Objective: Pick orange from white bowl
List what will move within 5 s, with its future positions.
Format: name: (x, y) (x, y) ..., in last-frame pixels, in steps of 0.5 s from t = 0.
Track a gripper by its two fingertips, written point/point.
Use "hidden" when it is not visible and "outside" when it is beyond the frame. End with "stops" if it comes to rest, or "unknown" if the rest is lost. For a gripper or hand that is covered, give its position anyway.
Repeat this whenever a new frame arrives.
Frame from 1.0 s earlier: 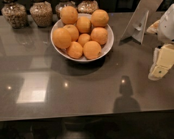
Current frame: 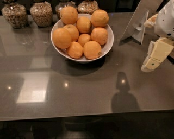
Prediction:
robot gripper: (145, 71)/(144, 25) (131, 59)/(132, 25) (117, 48)/(120, 25) (105, 38)/(109, 23) (97, 29)/(102, 20) (92, 29)/(98, 20) (88, 29)/(94, 20) (89, 30)/(95, 20) (89, 29)/(96, 19) (92, 26)/(97, 20) (92, 25)/(97, 18)

